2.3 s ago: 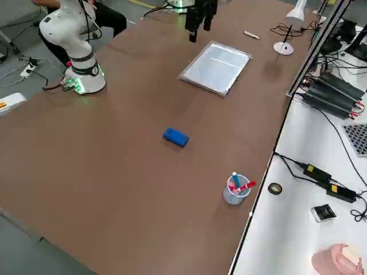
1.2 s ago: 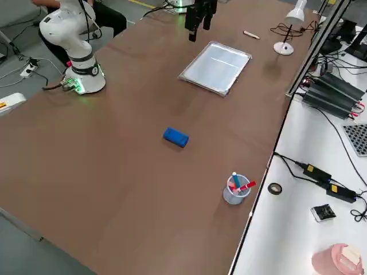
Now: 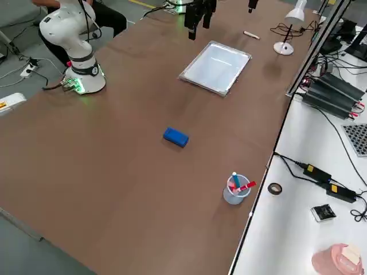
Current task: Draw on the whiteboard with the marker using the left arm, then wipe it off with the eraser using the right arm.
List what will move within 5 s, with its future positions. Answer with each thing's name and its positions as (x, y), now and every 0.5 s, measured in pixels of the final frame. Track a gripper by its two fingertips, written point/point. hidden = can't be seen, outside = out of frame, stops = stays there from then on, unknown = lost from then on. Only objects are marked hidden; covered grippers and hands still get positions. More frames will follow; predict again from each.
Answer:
white marker: (252, 35) (252, 35) (252, 35) (252, 35) (252, 35) (252, 35) (252, 35) (250, 34) (244, 31) (235, 34) (227, 39)
robot's left gripper: (250, 12)/(254, 8) (248, 23)/(251, 19) (246, 30)/(249, 27) (245, 32)/(248, 29) (245, 34)/(248, 31) (245, 34)/(247, 33) (246, 34)/(247, 33) (245, 33)/(245, 32) (240, 28)/(239, 28) (226, 32)/(225, 31) (220, 36)/(218, 35)

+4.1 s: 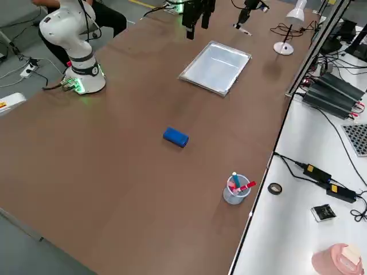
white marker: (243, 30) (234, 35) (225, 40) (217, 47) (212, 56) (208, 61) (205, 64) (207, 65) (208, 65) (211, 66) (212, 66)
robot's left gripper: (238, 28)/(237, 28) (224, 33)/(223, 32) (220, 36)/(218, 35) (220, 41)/(218, 40) (215, 51)/(212, 50) (210, 56)/(208, 55) (208, 58)/(206, 57) (210, 59)/(207, 58) (210, 60)/(208, 59) (213, 60)/(211, 60) (216, 61)/(214, 60)
robot's right gripper: (190, 38)/(204, 28) (192, 38)/(205, 28) (194, 37)/(207, 27) (197, 39)/(209, 28) (197, 42)/(209, 31) stops

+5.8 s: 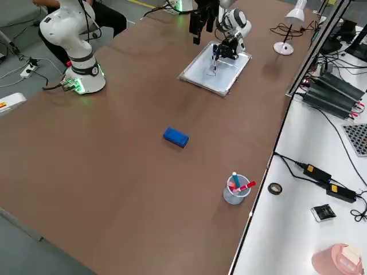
white marker: (214, 64) (217, 63) (219, 62) (225, 56) (231, 48) (237, 40) (243, 34) (249, 28) (256, 22) (254, 25) (251, 30)
robot's left gripper: (217, 59)/(214, 58) (218, 58)/(215, 57) (221, 58)/(219, 57) (224, 58)/(221, 57) (226, 55)/(224, 54) (233, 39)/(231, 38) (241, 24)/(240, 23) (248, 18)/(248, 17) (251, 17)/(252, 17) (250, 23)/(251, 23) (246, 29)/(247, 28)
robot's right gripper: (197, 43)/(208, 32) (196, 43)/(208, 32) (196, 44)/(208, 32) (196, 44)/(208, 32) (197, 44)/(208, 33) (197, 48)/(209, 37) (195, 64)/(205, 51) (189, 100)/(195, 85) (188, 121)/(193, 107) (180, 139)/(186, 125) (177, 143)/(183, 130)

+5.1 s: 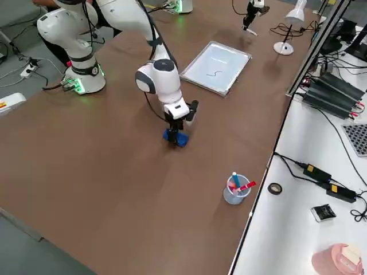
blue eraser: (176, 137) (176, 137) (176, 137) (176, 137) (176, 137) (176, 137) (177, 137) (177, 136) (181, 130) (198, 98) (214, 67)
robot's left gripper: (245, 30)/(246, 29) (245, 29)/(245, 29) (242, 31)/(243, 30) (241, 32)/(242, 31) (241, 33)/(242, 31) (242, 33)/(245, 29) (247, 27)/(251, 23) (262, 7)/(266, 2) outside outside outside
robot's right gripper: (176, 143)/(182, 130) (172, 143)/(178, 129) (171, 143)/(177, 129) (172, 142)/(178, 129) (172, 142)/(179, 129) (172, 142)/(179, 129) (172, 143)/(179, 130) (174, 142)/(178, 134) (177, 138)/(181, 130) (199, 103)/(204, 96) (212, 71)/(217, 65)

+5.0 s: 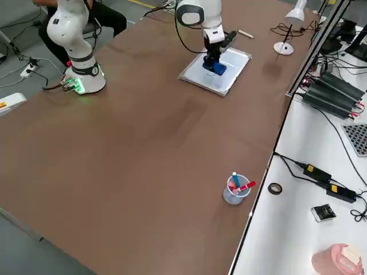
blue eraser: (214, 67) (212, 69) (209, 71) (208, 72) (208, 72) (206, 73) (206, 74) (205, 74) (209, 73) (213, 72) (216, 69)
robot's right gripper: (212, 71)/(217, 65) (210, 73)/(215, 66) (207, 75)/(211, 70) (206, 75)/(210, 70) (207, 76)/(210, 71) (206, 76)/(208, 72) (207, 74)/(209, 70) (205, 77)/(207, 73) (210, 76)/(212, 72) (213, 74)/(216, 70) (216, 71)/(219, 68)

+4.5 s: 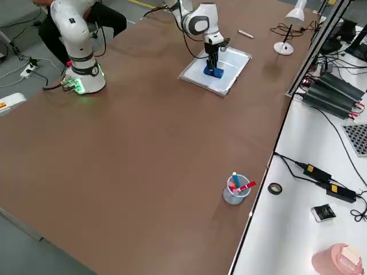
blue eraser: (213, 72) (216, 69) (217, 67) (216, 65) (215, 64) (213, 67) (210, 72) (210, 75) (212, 74) (216, 71) (219, 69)
robot's right gripper: (213, 74)/(216, 70) (216, 71)/(219, 68) (217, 69)/(220, 66) (217, 65)/(220, 62) (214, 64)/(217, 61) (208, 76)/(210, 72) (208, 77)/(211, 73) (208, 78)/(211, 75) (212, 76)/(215, 72) (216, 74)/(219, 70) (219, 70)/(222, 67)

